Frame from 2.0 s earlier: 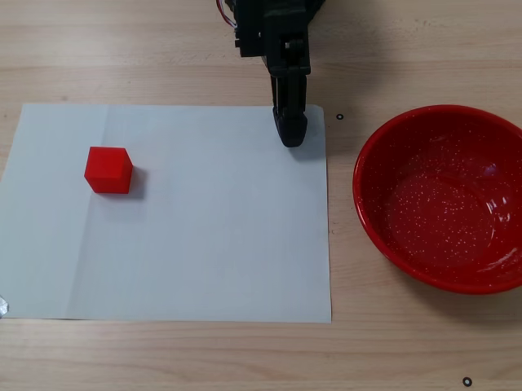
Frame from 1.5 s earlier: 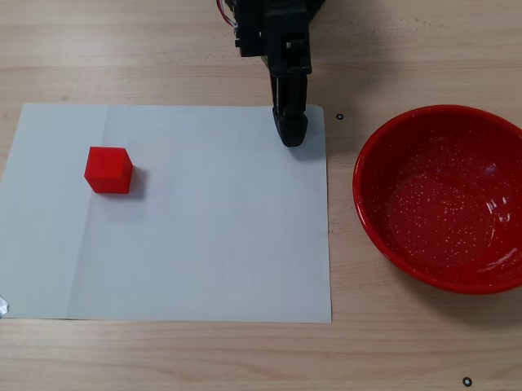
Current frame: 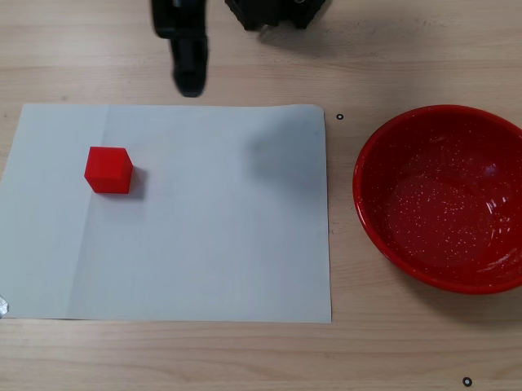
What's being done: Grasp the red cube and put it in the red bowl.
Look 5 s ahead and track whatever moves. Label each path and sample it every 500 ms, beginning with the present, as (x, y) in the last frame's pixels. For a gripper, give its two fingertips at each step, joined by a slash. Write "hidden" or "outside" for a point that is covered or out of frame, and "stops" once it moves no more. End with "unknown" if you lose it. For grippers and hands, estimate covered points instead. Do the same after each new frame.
black robot gripper: (191, 95)/(192, 89) (137, 99)/(139, 93) (115, 117)/(119, 87) (99, 158)/(111, 89) (86, 189)/(104, 104) (89, 203)/(106, 117) (95, 209)/(110, 125) (99, 213)/(113, 132) (103, 211)/(115, 144) (102, 202)/(113, 148) (95, 197)/(108, 144)

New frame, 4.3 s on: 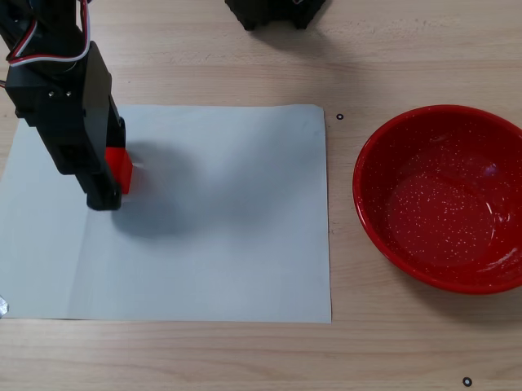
red cube: (108, 170) (103, 166) (97, 162) (121, 160) (215, 155) (344, 139) (444, 107) (472, 119) (459, 162) (448, 197) (450, 201)
black robot gripper: (105, 204)/(115, 150) (98, 199)/(110, 145) (90, 193)/(105, 141) (118, 193)/(127, 137) (229, 187)/(208, 130) (368, 167)/(327, 118) (473, 131)/(417, 96) (503, 121)/(446, 91) (489, 131)/(439, 100) (476, 137)/(434, 106) (461, 123)/(433, 104)

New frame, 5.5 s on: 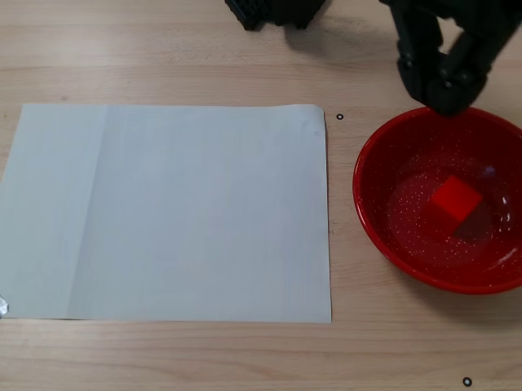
black robot gripper: (446, 110)/(431, 102) (357, 81)/(349, 76) (283, 100)/(279, 94) (280, 121)/(277, 115) (287, 143)/(284, 136) (293, 165)/(290, 159) (294, 160)/(291, 153) (283, 152)/(282, 146) (277, 147)/(276, 141) stops

